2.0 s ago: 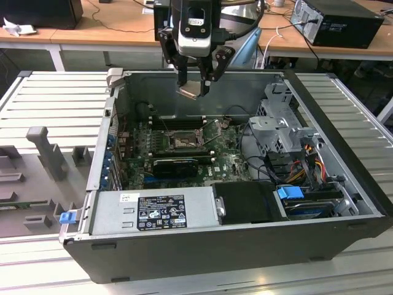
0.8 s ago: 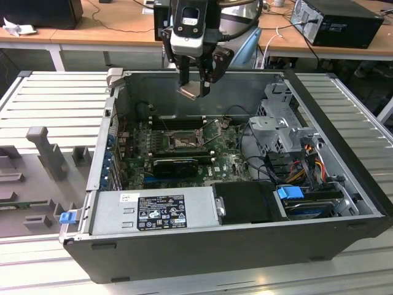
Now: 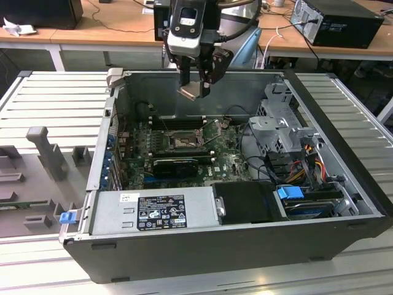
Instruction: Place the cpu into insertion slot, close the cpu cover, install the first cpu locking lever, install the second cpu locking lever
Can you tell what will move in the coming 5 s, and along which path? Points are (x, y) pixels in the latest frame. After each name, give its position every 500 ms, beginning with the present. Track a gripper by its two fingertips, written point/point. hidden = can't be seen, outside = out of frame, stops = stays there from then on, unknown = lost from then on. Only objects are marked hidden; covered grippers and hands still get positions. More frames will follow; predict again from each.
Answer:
square silver CPU chip: (192, 90) (192, 91) (192, 91) (193, 91) (193, 92) (194, 93) (194, 94) (195, 95) (195, 97) (195, 98) (195, 100)
gripper: (203, 96)/(186, 87) (203, 97)/(187, 87) (202, 98)/(188, 88) (202, 99)/(189, 88) (202, 100)/(190, 88) (202, 100)/(191, 89) (201, 101)/(192, 89) (200, 102)/(193, 90) (200, 103)/(194, 90) (200, 105)/(194, 92) (200, 107)/(194, 94)

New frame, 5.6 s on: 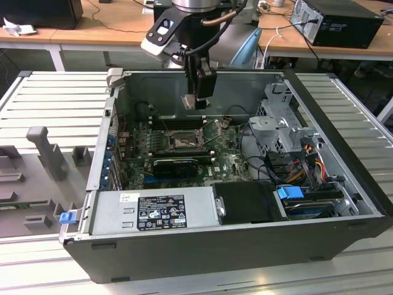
square silver CPU chip: (195, 101) (195, 103) (195, 104) (195, 105) (195, 108) (195, 111) (194, 114) (194, 116) (194, 118) (194, 119) (194, 122)
gripper: (199, 109)/(193, 96) (199, 110)/(193, 97) (199, 112)/(193, 99) (199, 113)/(194, 100) (198, 115)/(194, 102) (198, 119)/(194, 106) (197, 122)/(194, 109) (197, 124)/(194, 111) (197, 126)/(193, 112) (197, 127)/(193, 114) (197, 130)/(193, 117)

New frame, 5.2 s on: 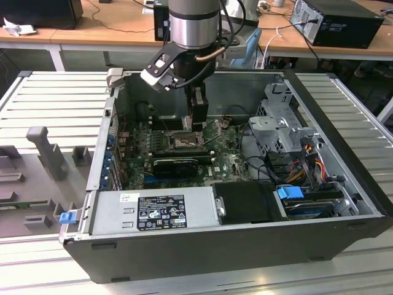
square silver CPU chip: (193, 123) (193, 126) (193, 129) (193, 132) (192, 133) (192, 133) (192, 134) (191, 133) (190, 132) (189, 135) (188, 136)
gripper: (196, 131)/(193, 118) (195, 134)/(193, 121) (195, 137)/(193, 124) (194, 141)/(192, 128) (194, 140)/(192, 127) (193, 141)/(191, 128) (193, 142)/(191, 129) (192, 141)/(191, 129) (191, 139)/(190, 127) (190, 142)/(188, 130) (189, 143)/(187, 130)

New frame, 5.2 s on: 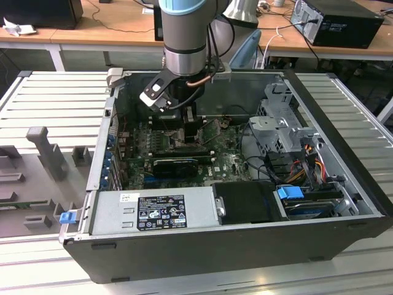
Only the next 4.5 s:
metal CPU socket cover: (209, 132) (203, 130) (199, 130) stops

